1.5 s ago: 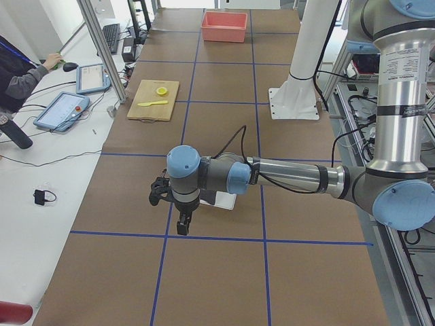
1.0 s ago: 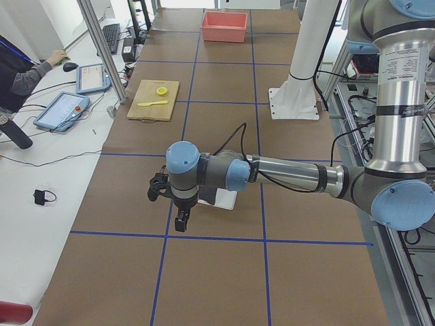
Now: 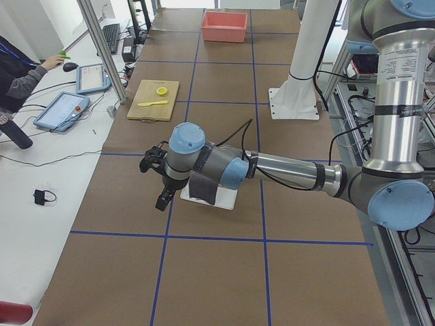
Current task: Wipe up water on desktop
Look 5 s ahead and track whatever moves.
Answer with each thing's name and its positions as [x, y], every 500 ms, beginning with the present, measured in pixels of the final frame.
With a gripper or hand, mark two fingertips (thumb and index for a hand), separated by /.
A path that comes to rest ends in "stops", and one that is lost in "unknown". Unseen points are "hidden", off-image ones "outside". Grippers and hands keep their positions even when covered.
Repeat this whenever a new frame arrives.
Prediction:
robot's left gripper: [158, 207]/[172, 187] [154, 205]/[169, 186] [149, 194]/[163, 175] [165, 188]/[175, 169] [188, 188]/[195, 170] [195, 187]/[201, 173] [198, 182]/[202, 174] [199, 183]/[202, 177] [201, 182]/[202, 178] [200, 181]/[201, 179] [196, 181]/[197, 180]

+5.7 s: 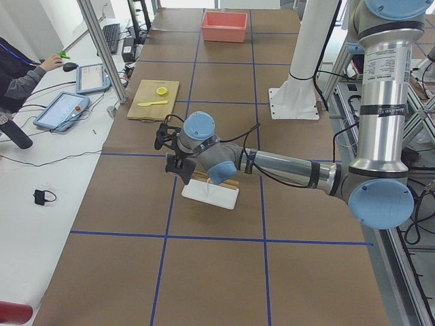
dark grey cloth: [180, 168] [181, 149] [181, 130] [182, 111] [195, 89] [204, 76] [208, 70] [211, 64] [214, 61] stops
robot's left gripper: [177, 159]/[177, 158] [170, 142]/[170, 142] [174, 116]/[174, 115] [186, 92]/[186, 91] [198, 78]/[198, 77] [207, 66]/[206, 65] [210, 57]/[209, 57] [213, 55]/[212, 55] [214, 55]/[213, 55] [214, 59]/[213, 58] [213, 79]/[208, 64]
robot's right gripper: outside outside [211, 9]/[209, 6] [209, 37]/[204, 32] [218, 57]/[210, 48] [220, 63]/[211, 52] [221, 65]/[213, 55] [220, 65]/[213, 56] [216, 61]/[215, 60] [215, 59]/[215, 59] [214, 56]/[213, 56]

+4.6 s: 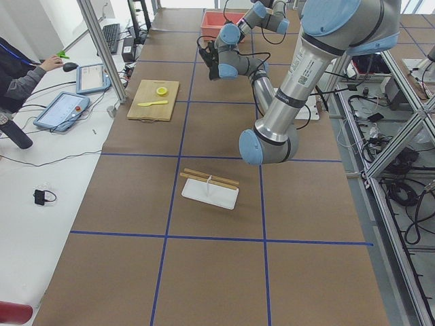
dark grey cloth: [215, 61] [213, 59] [212, 57] [213, 49] [214, 46] [215, 49] [216, 53] [216, 60] [215, 75] [215, 90] [219, 84]
robot's left gripper: [214, 61]/[213, 60] [211, 84]/[206, 68] [199, 101]/[200, 86] [186, 113]/[193, 102] [163, 149]/[176, 137] [151, 206]/[166, 187] [155, 221]/[168, 199] [170, 232]/[178, 208] [174, 235]/[181, 209] stops
robot's right gripper: [215, 59]/[215, 58] [213, 55]/[213, 55] [210, 53]/[210, 52] [209, 52]/[209, 52] [207, 49]/[207, 48] [212, 41]/[212, 40] [218, 41]/[218, 41] [219, 58]/[219, 58] [221, 77]/[221, 77] [216, 91]/[216, 91] [220, 83]/[220, 83]

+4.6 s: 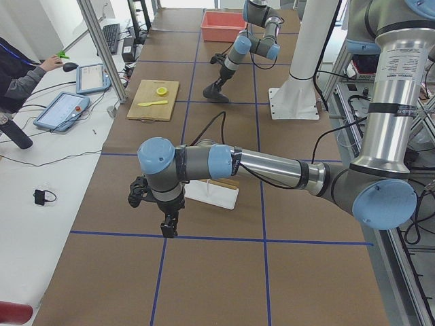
dark grey cloth: [215, 93] [220, 81] [225, 70] [231, 58] [223, 74] [221, 79] [224, 72] [227, 65] [227, 65] [222, 73] [214, 73]
robot's left gripper: [174, 234]/[181, 209] [174, 234]/[181, 209] [174, 234]/[181, 209] [174, 234]/[181, 209] [175, 235]/[182, 209] [187, 228]/[190, 202] [190, 224]/[191, 198] stops
robot's right gripper: [215, 91]/[215, 91] [222, 79]/[222, 79] [232, 52]/[232, 52] [232, 51]/[232, 51] [222, 75]/[222, 75] [218, 81]/[218, 81] [220, 77]/[221, 76] [230, 54]/[231, 54] [232, 51]/[232, 51] [227, 73]/[227, 73] [219, 81]/[220, 81]

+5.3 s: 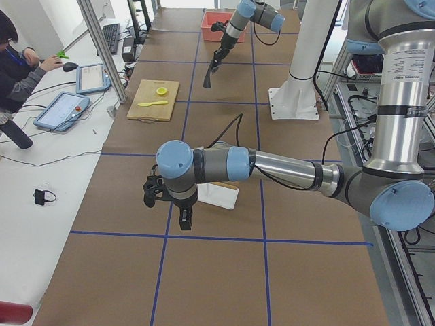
dark grey cloth: [209, 73] [209, 42] [213, 26] [218, 11] [225, 8] [229, 11] [229, 15] [229, 21] [230, 27] stops
human hand on the left: [29, 61]/[33, 65] [16, 43]/[15, 40] [14, 42]/[13, 38] [14, 42]/[12, 38] [14, 42]/[12, 39] [14, 42]/[12, 38] [14, 41]/[12, 37] [14, 40]/[12, 36] [15, 39]/[13, 35] outside outside
robot's left gripper: [188, 224]/[190, 199] [189, 225]/[191, 199] [190, 225]/[191, 199] [190, 226]/[192, 200] [190, 226]/[192, 200] [190, 226]/[192, 200] [191, 226]/[192, 200] [191, 226]/[193, 200] [191, 227]/[193, 201] [194, 232]/[195, 205] [200, 247]/[201, 221]
robot's right gripper: [214, 66]/[215, 66] [212, 34]/[212, 34] [210, 11]/[210, 11] outside outside [233, 3]/[233, 3] [234, 7]/[234, 7] [233, 10]/[233, 9] [230, 11]/[230, 5] stops

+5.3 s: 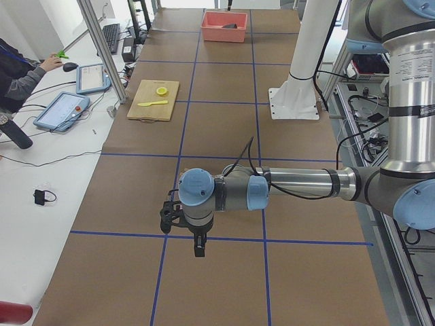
robot's right gripper: [229, 11]/[230, 5] [232, 13]/[233, 7] [237, 9]/[236, 3] [237, 4]/outside stops

